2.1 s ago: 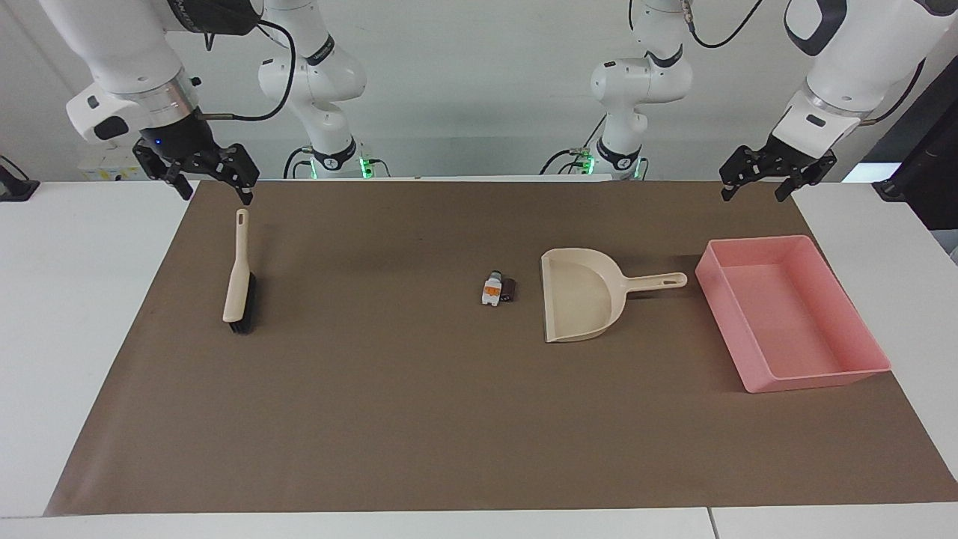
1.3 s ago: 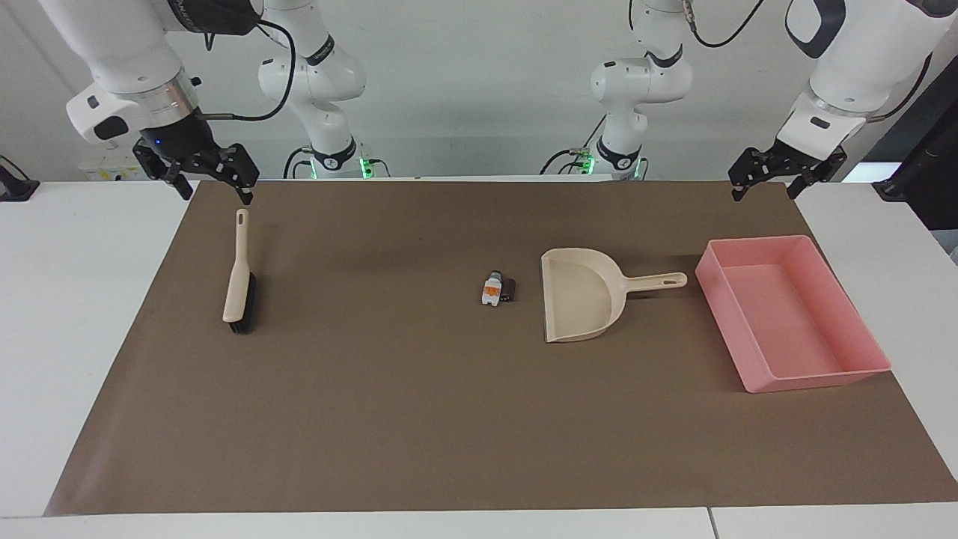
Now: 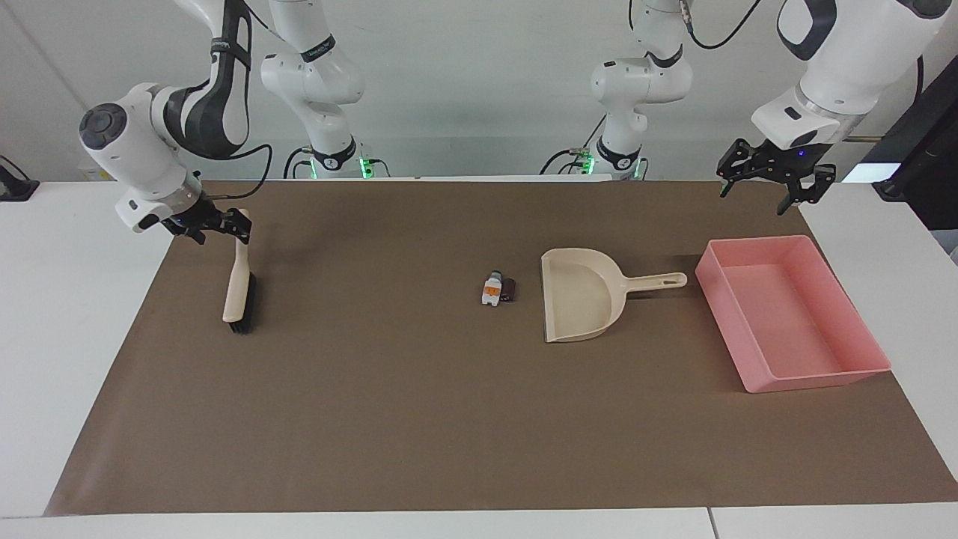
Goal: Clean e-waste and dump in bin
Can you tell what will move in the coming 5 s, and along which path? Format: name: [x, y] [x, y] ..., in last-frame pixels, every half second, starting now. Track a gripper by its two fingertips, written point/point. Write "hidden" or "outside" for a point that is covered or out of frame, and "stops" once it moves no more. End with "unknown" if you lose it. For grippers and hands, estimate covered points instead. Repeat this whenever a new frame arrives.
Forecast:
beige hand brush: [239, 279] [239, 279] [239, 279] [235, 279] [243, 274] [304, 263] [369, 255] [415, 260] [444, 263] [474, 269] [518, 263]
beige dustpan: [591, 292] [591, 292] [591, 292] [591, 292] [591, 292] [589, 295] [587, 289] [572, 287] stops
small white, orange and green electrical part: [491, 289] [491, 289] [491, 289] [491, 289] [491, 289] [491, 289] [491, 289] [491, 289] [491, 289] [492, 289] [536, 284]
small black electronic part: [507, 289] [507, 289] [507, 289] [507, 289] [507, 289] [507, 289] [507, 289] [507, 289] [507, 289] [507, 289] [556, 293]
robot's left gripper: [728, 192]/[781, 208] [695, 213]/[732, 244] [660, 241]/[683, 273] [645, 257]/[660, 287] [629, 264]/[642, 292] [633, 277]/[638, 288] [633, 269]/[639, 281] [616, 272]/[620, 284] stops
robot's right gripper: [204, 241]/[245, 241] [220, 247]/[258, 246] [228, 245]/[257, 244] [240, 245]/[250, 245] [245, 237]/[256, 236] [307, 218]/[318, 219] [372, 213]/[383, 214] [418, 222]/[429, 223] [442, 226]/[453, 226] [465, 232]/[475, 231] [522, 224]/[532, 222]

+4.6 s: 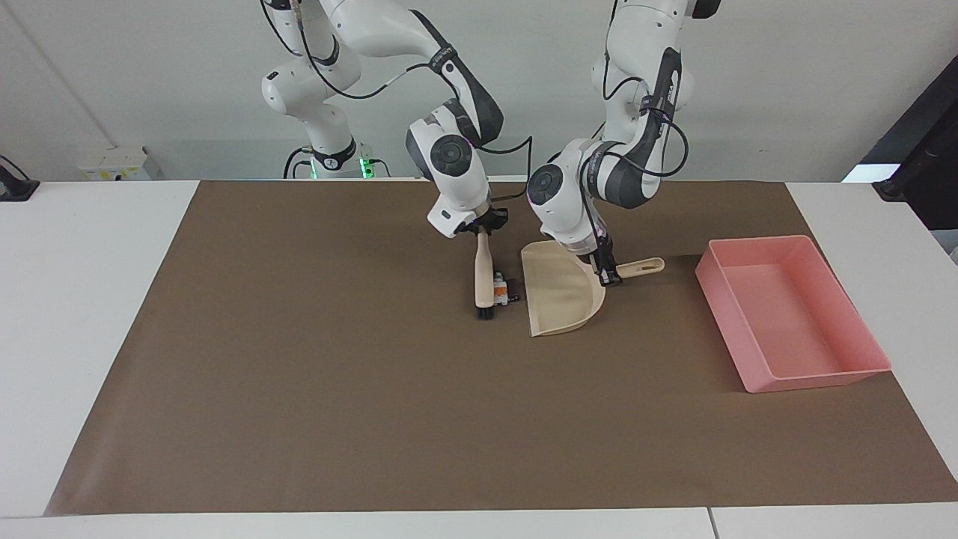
beige hand brush: [484, 269] [528, 261] [518, 247] [426, 243] [304, 256] [251, 274] [244, 285] stops
beige dustpan: [570, 286] [570, 286] [570, 288] [582, 288] [635, 278] [734, 263] [821, 257] [862, 265] [870, 271] [887, 256] [848, 252]
small white, orange and green electrical part: [500, 289] [546, 282] [563, 283] [574, 285] [624, 275] [721, 260] [808, 254] [835, 262] [787, 283] [746, 296] [747, 296]
small black electronic part: [513, 290] [568, 294] [587, 298] [600, 300] [653, 289] [752, 275] [843, 268] [863, 272] [800, 284] [754, 288] [762, 284]
robot's left gripper: [615, 270]/[618, 281] [615, 270]/[618, 281] [616, 271]/[619, 283] [619, 277]/[623, 289] [674, 263]/[680, 276] [787, 245]/[797, 258] [889, 225]/[901, 237] [944, 228]/[955, 242] [936, 231]/[946, 245] outside [940, 190]/[949, 206]
robot's right gripper: [478, 234]/[488, 233] [530, 221]/[540, 219] [528, 211]/[538, 208] [428, 197]/[439, 196] [309, 211]/[322, 212] [247, 230]/[259, 230] [247, 252]/[258, 252] [245, 251]/[256, 251] [243, 253]/[257, 252] [201, 251]/[245, 249] [180, 235]/[231, 240]

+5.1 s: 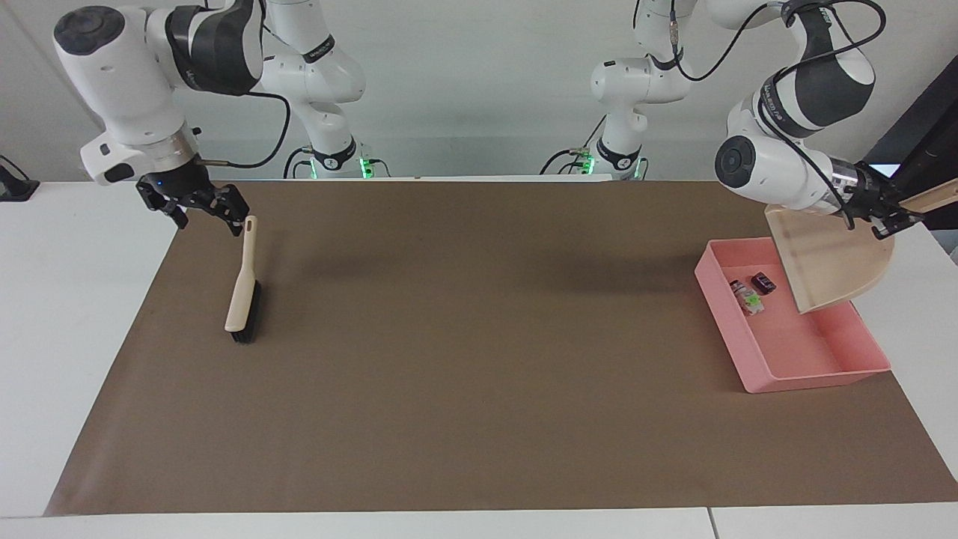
beige dustpan: [840, 252] [739, 258] [649, 265] [600, 281] [590, 284] stops
small black electronic part: [763, 283] [784, 274] stops
robot's left gripper: [919, 197]/[928, 213] [802, 230]/[807, 244] [702, 251]/[704, 265] [650, 272]/[651, 284] [631, 272]/[633, 289] [662, 241]/[683, 271] [673, 235]/[718, 238] [736, 220]/[783, 214] [766, 192]/[813, 185] [759, 196]/[806, 190] [762, 199]/[810, 193]
robot's right gripper: [184, 226]/[235, 233] [184, 188]/[237, 195] [198, 192]/[250, 198] [198, 179]/[254, 182] [206, 184]/[263, 186] stops

